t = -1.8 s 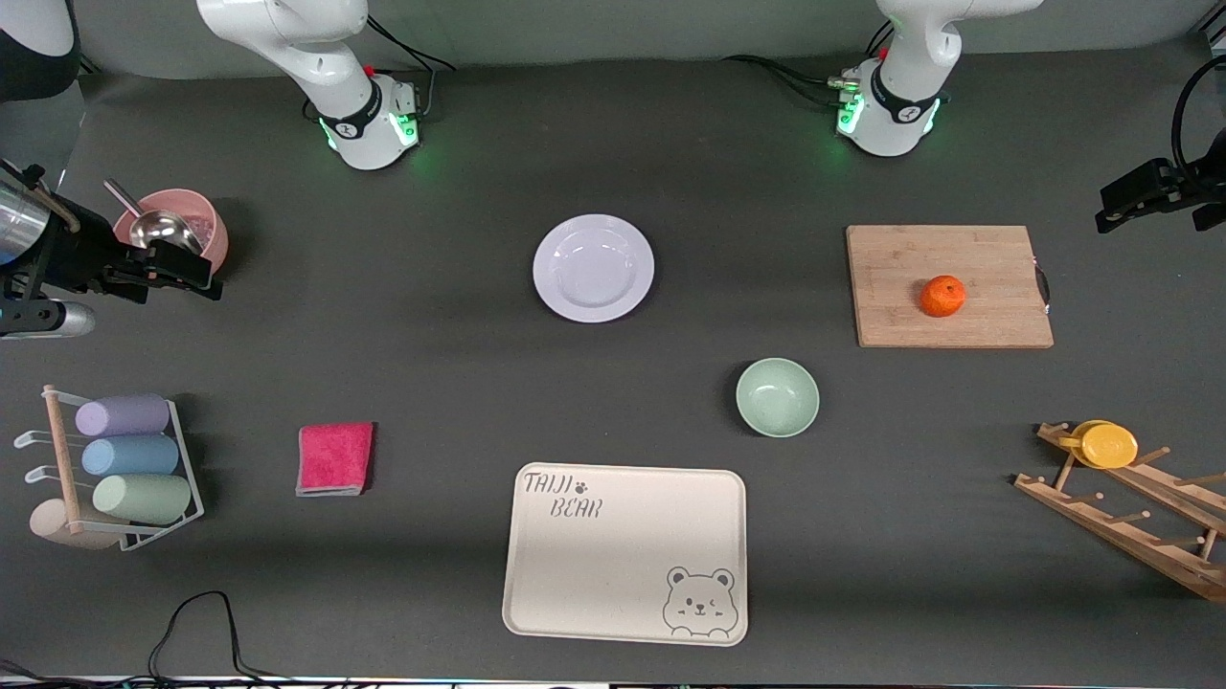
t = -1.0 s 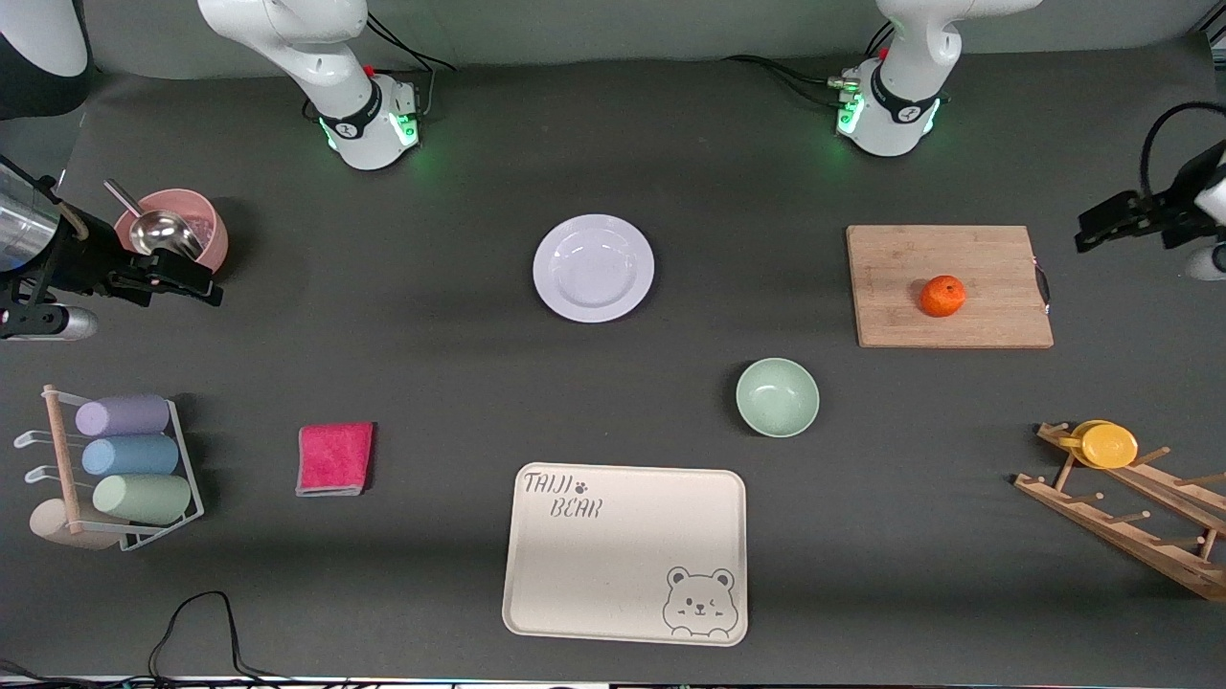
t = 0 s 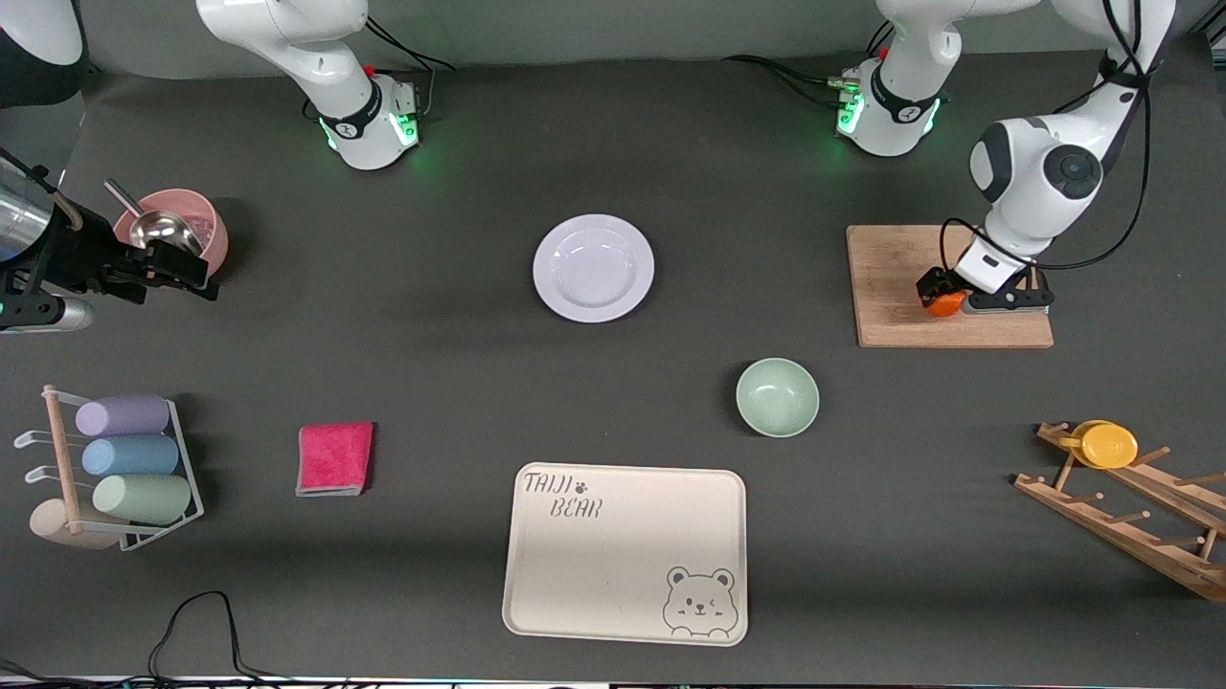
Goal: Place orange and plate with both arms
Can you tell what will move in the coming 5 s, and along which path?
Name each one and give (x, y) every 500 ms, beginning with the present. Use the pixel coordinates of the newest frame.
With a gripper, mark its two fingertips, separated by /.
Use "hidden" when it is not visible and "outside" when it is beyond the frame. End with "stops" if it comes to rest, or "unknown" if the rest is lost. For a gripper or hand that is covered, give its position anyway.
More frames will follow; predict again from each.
orange: (943, 295) (942, 294) (928, 278) (915, 262) hidden hidden hidden hidden hidden hidden (590, 266)
robot's left gripper: (927, 304)/(977, 301) (930, 308)/(966, 305) (932, 308)/(969, 305) (908, 277)/(950, 268) (754, 232)/(794, 218) (607, 223)/(644, 208) (574, 260)/(606, 246) (567, 287)/(611, 268) (632, 313)/(686, 290) (821, 350)/(884, 326) (1067, 297)/(1146, 287)
robot's right gripper: (147, 297)/(214, 294) (148, 299)/(215, 296) (204, 335)/(263, 331) (322, 391)/(365, 390) (398, 406)/(429, 412) (401, 406)/(423, 413) (374, 402)/(385, 403) (389, 385)/(389, 388) (431, 357)/(427, 361) (469, 333)/(471, 325) (489, 319)/(493, 307)

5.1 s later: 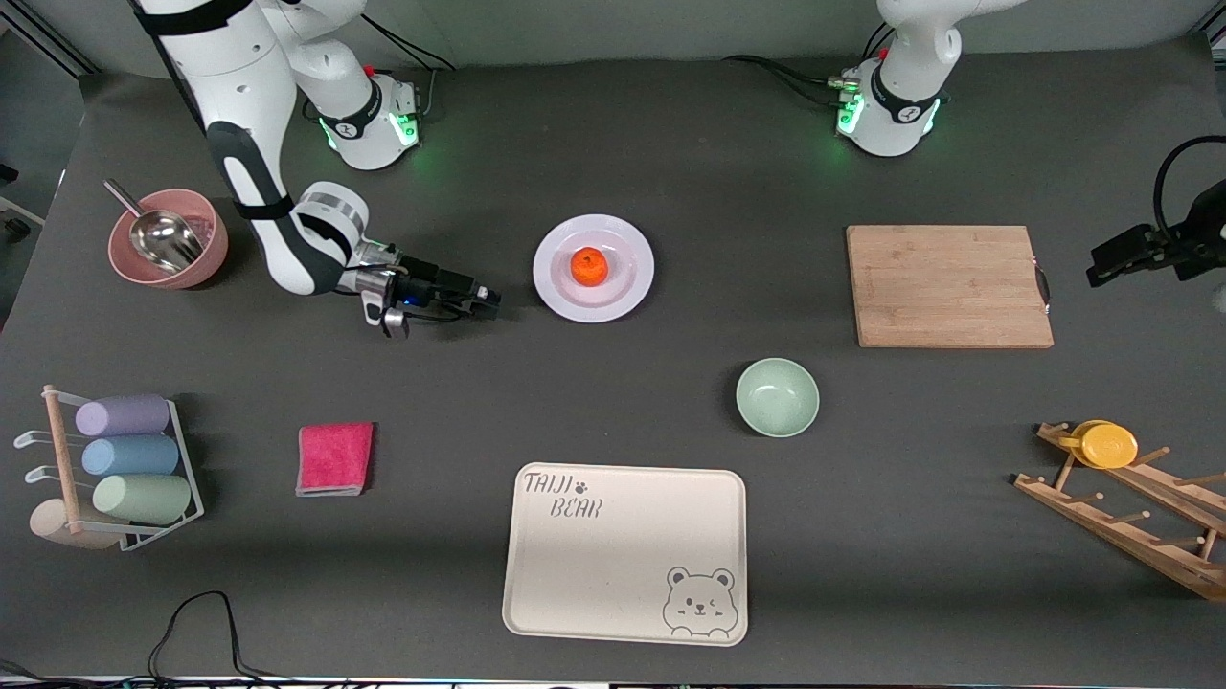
orange: (590, 266) (590, 266) (590, 266) (590, 266) (590, 266) (590, 266) (592, 266) (593, 270) (594, 274) (584, 325) (580, 383)
pale lavender plate: (594, 268) (594, 268) (594, 268) (594, 268) (594, 268) (594, 268) (596, 266) (597, 271) (598, 276) (589, 326) (587, 381)
robot's left gripper: (1093, 280)/(1175, 274) (1086, 244)/(1171, 241) stops
robot's right gripper: (497, 314)/(501, 301) (521, 288)/(522, 267) (520, 287)/(523, 264) (525, 289)/(528, 266) (534, 287)/(538, 263) (542, 286)/(547, 263) (552, 283)/(555, 272) (553, 280)/(554, 279) (555, 290)/(555, 289) (553, 334)/(553, 333) (525, 400)/(525, 400)

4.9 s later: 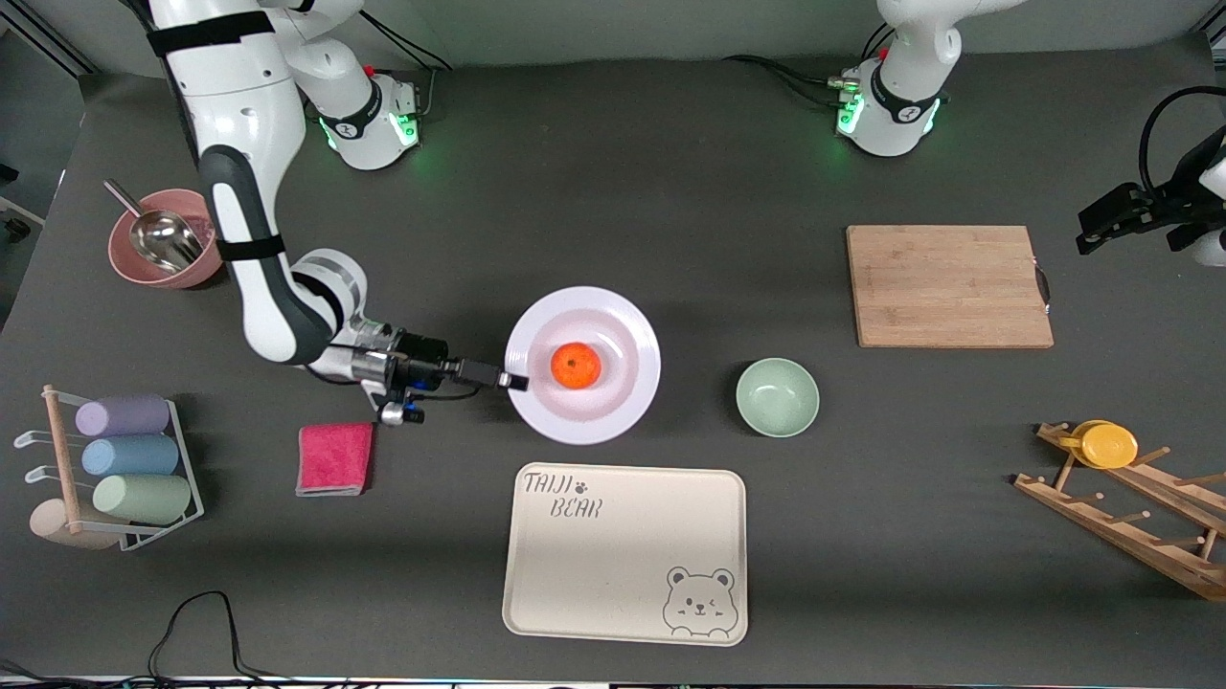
orange: (577, 366) (592, 444) (607, 522) (613, 555) stops
pale lavender plate: (582, 366) (601, 436) (621, 507) (627, 538) stops
robot's right gripper: (529, 385)/(529, 384) (520, 479)/(520, 480) (555, 539)/(556, 539) (575, 545)/(575, 545) (572, 550)/(574, 550) (552, 557)/(561, 559) (508, 576)/(526, 576) (445, 552)/(479, 549) (369, 485)/(413, 474) (288, 428)/(341, 411) (242, 377)/(300, 361)

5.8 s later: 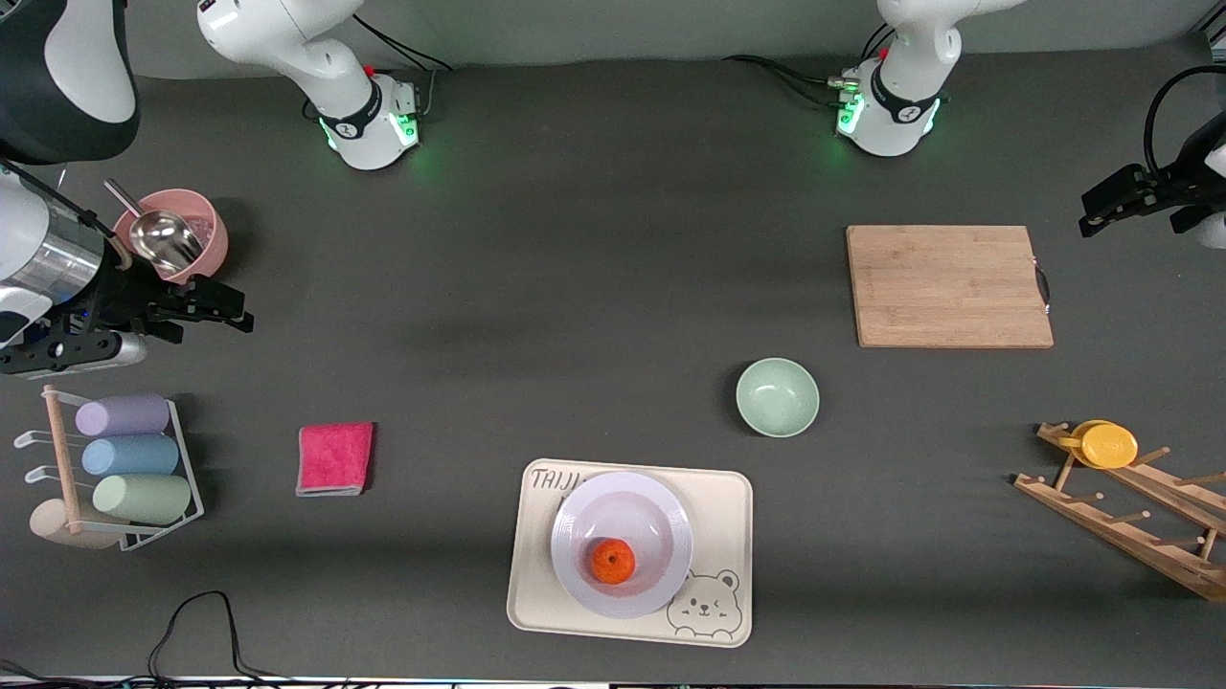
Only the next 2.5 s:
robot's right gripper: (184, 336)/(249, 326) (205, 316)/(267, 311) (199, 294)/(261, 289) (176, 289)/(242, 284) stops

